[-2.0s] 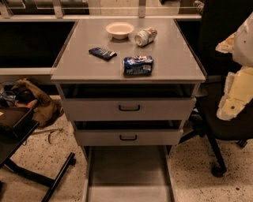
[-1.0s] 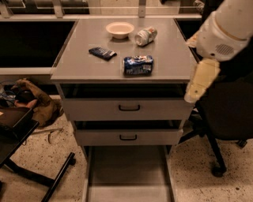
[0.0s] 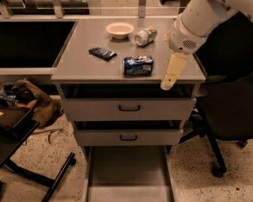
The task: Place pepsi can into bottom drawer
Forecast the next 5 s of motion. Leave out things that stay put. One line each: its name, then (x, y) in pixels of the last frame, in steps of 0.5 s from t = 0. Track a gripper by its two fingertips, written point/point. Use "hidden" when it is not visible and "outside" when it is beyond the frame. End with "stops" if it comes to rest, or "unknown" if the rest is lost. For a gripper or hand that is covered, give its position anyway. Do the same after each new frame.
blue pepsi can: (138, 65) (138, 65) (138, 65) (138, 65) (138, 65) (138, 66) (138, 66) (137, 66) (138, 69) (137, 83) (135, 97)
robot gripper with yellow fingers: (165, 88)/(164, 38) (159, 86)/(159, 38) (150, 82)/(150, 37) (146, 81)/(145, 37) (141, 80)/(141, 37) (137, 77)/(137, 40) (134, 72)/(134, 50) (133, 69)/(133, 52) (134, 72)/(134, 57) (132, 86)/(133, 70) (130, 102)/(131, 85)

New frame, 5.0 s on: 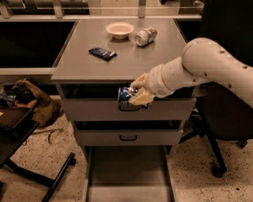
blue pepsi can: (135, 97) (135, 105) (134, 112) (135, 130) (134, 149) (133, 151) (131, 157) (128, 162) (127, 167) (127, 171) (128, 178)
robot gripper with yellow fingers: (130, 102)/(131, 85) (129, 109)/(131, 92) (128, 116)/(130, 99) (130, 135)/(132, 119) (129, 153)/(131, 137) (128, 155)/(131, 139) (126, 161)/(129, 146) (123, 166)/(127, 152) (122, 171)/(126, 158) (123, 175)/(127, 163) (124, 180)/(129, 169)

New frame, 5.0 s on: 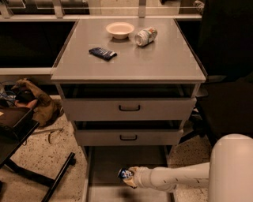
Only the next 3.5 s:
blue pepsi can: (128, 178) (129, 182) (130, 185) (131, 187) stops
robot gripper with yellow fingers: (124, 180)/(129, 169) (124, 184)/(130, 174) (126, 187)/(132, 177) (126, 189)/(133, 179) (125, 190)/(132, 180) (125, 190)/(132, 179) (126, 189)/(132, 179) (123, 197)/(138, 175)

